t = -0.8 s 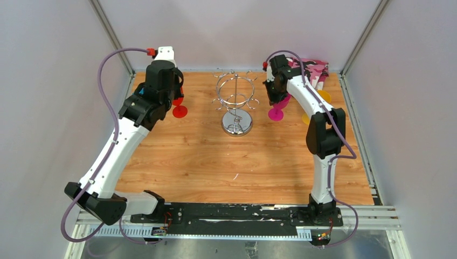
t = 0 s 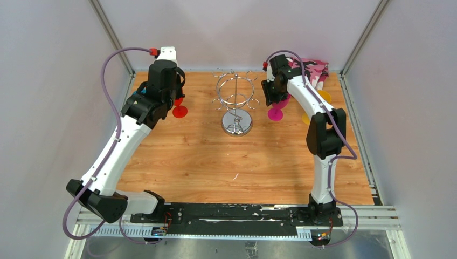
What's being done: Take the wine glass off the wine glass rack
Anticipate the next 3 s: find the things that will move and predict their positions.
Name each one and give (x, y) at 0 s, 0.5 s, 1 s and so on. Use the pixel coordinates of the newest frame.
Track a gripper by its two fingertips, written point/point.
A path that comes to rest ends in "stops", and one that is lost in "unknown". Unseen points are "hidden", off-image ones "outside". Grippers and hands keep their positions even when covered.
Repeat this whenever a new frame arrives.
robot's left gripper: (173, 85)/(177, 84) (173, 85)/(178, 85) (169, 85)/(183, 84) (165, 84)/(191, 84) (174, 86)/(198, 89) (185, 85)/(206, 95) (186, 85)/(206, 96)
robot's right gripper: (267, 105)/(274, 103) (268, 98)/(277, 95) (268, 89)/(287, 83) (275, 85)/(299, 79) (277, 84)/(301, 79) (277, 89)/(299, 81) (278, 91)/(300, 82)

